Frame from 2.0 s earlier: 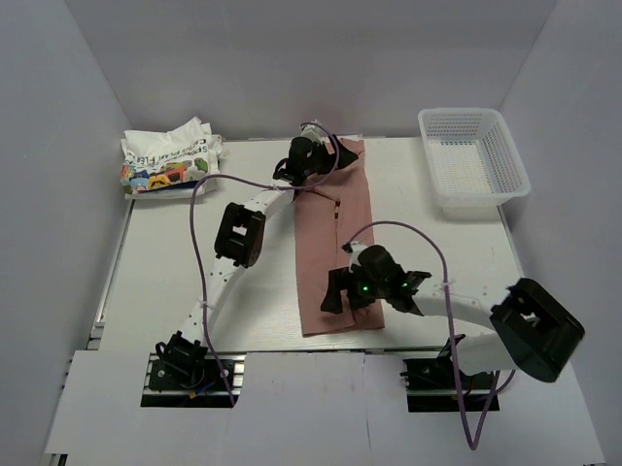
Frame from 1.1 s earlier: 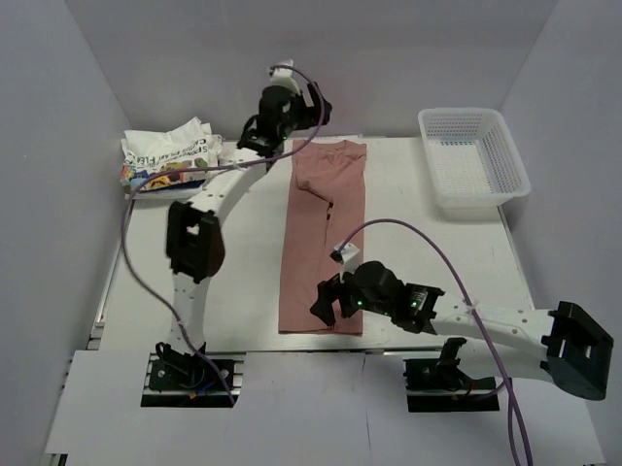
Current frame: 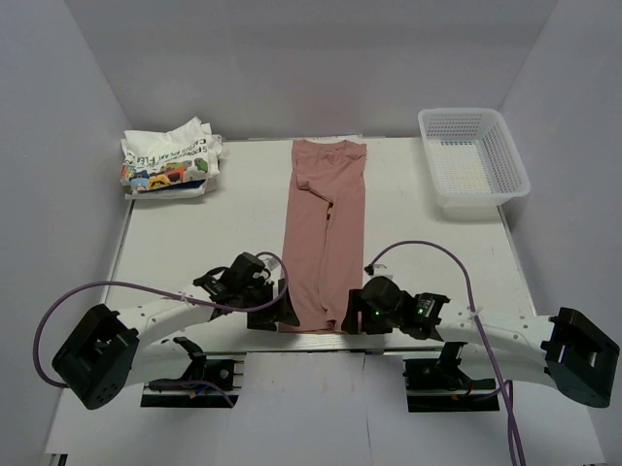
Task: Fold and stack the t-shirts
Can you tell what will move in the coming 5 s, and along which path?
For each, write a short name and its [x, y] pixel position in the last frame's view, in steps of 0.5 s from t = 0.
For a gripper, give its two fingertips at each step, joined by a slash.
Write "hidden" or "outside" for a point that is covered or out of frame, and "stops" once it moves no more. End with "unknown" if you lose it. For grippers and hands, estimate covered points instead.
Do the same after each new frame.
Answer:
pink t-shirt: [325, 240] [327, 239] [330, 239] [331, 231] [330, 215] [330, 209] [330, 208] [330, 208] [330, 208] [331, 209] [324, 222]
robot's left gripper: [277, 329]/[298, 324] [295, 340]/[295, 340] [289, 336]/[289, 336] [305, 296]/[305, 296] [305, 237]/[305, 237] [301, 215]/[301, 215] [288, 204]/[316, 203] [271, 242]/[299, 239] [285, 257]/[299, 255] [298, 259]/[298, 259] [296, 266]/[296, 266]
robot's right gripper: [342, 326]/[363, 326] [358, 331]/[358, 331] [366, 340]/[366, 340] [358, 297]/[358, 297] [368, 243]/[368, 243] [363, 213]/[363, 213] [348, 200]/[370, 205] [354, 246]/[381, 252] [355, 256]/[378, 263] [363, 266]/[363, 266] [365, 276]/[365, 276]

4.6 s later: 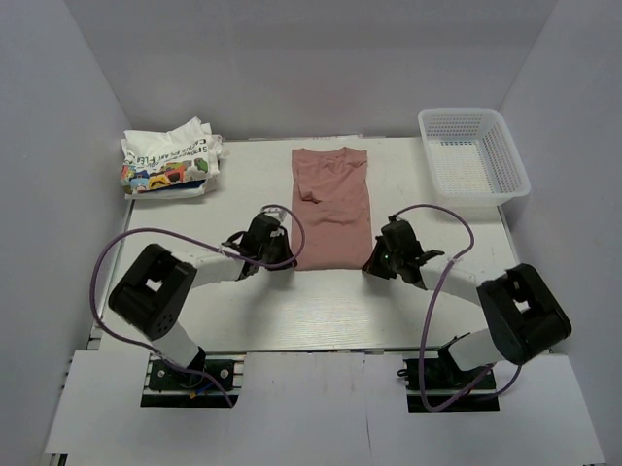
pink t-shirt: [331, 210] [322, 225] [315, 237] [314, 233] [311, 212] [312, 207] [310, 198] stops
robot's left gripper: [297, 263]/[297, 263] [296, 265]/[296, 265] [290, 276]/[290, 276] [287, 277]/[287, 277] [277, 230]/[277, 230] [273, 192]/[273, 192] [273, 167]/[273, 167] [262, 175]/[285, 164] [287, 169]/[310, 162] [291, 172]/[312, 166] [279, 176]/[303, 172]
robot's right gripper: [364, 268]/[364, 268] [365, 271]/[365, 271] [352, 302]/[362, 301] [355, 294]/[355, 294] [353, 233]/[353, 233] [353, 192]/[353, 192] [348, 167]/[348, 167] [333, 172]/[357, 174] [321, 169]/[342, 172] [324, 177]/[345, 182] [339, 194]/[362, 196]

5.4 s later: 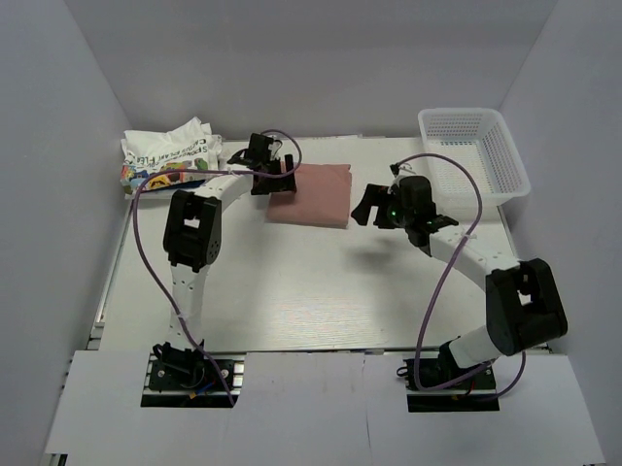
pink t-shirt: [309, 195] [309, 195] [305, 195] [269, 180] [230, 158] [206, 139] [188, 126] [175, 138] [166, 148] [160, 148] [155, 156]
robot's left gripper: [270, 192]/[295, 189] [277, 186]/[287, 186] [277, 186]/[277, 186] [249, 150]/[249, 150] [210, 126]/[210, 126] [186, 114]/[186, 114] [170, 92]/[170, 92] [155, 105]/[155, 105] [142, 124]/[142, 124] [132, 126]/[132, 126] [118, 135]/[145, 136]
robot's right gripper: [353, 213]/[377, 214] [364, 216]/[390, 216] [389, 217]/[419, 221] [398, 217]/[429, 222] [401, 216]/[432, 222] [397, 220]/[428, 225] [394, 224]/[424, 228] stops

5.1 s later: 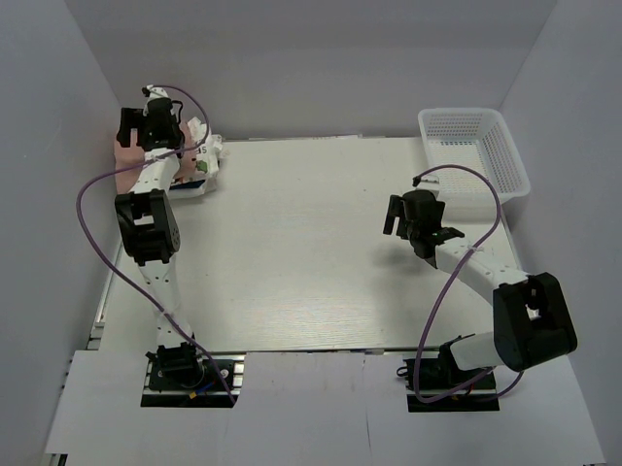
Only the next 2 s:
robot's left gripper: [118, 137]/[145, 137] [148, 138]/[177, 138] [177, 146]/[204, 149] [177, 147]/[204, 150] [199, 114]/[231, 113]
robot's right gripper: [392, 222]/[422, 226] [390, 218]/[420, 222] [392, 218]/[422, 222] [390, 221]/[420, 224] [383, 213]/[412, 217]

